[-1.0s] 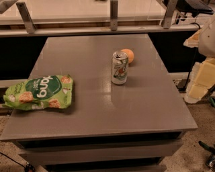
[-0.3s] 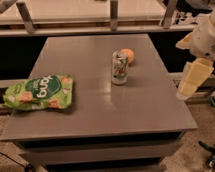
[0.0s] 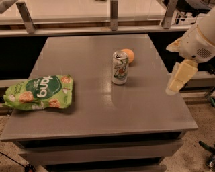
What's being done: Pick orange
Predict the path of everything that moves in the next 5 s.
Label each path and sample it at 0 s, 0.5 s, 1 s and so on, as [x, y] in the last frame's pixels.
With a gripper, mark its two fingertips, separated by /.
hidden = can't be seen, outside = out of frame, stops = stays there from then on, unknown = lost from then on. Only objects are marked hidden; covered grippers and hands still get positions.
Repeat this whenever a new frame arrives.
robot gripper with yellow fingers: [170, 92]/[167, 48] [158, 85]/[161, 47] [156, 79]/[160, 41] [153, 64]/[160, 28] [151, 61]/[159, 24] [145, 62]/[153, 26] [137, 62]/[144, 30] [133, 62]/[141, 31] [130, 62]/[139, 35] [126, 63]/[134, 40] [123, 60]/[125, 48]

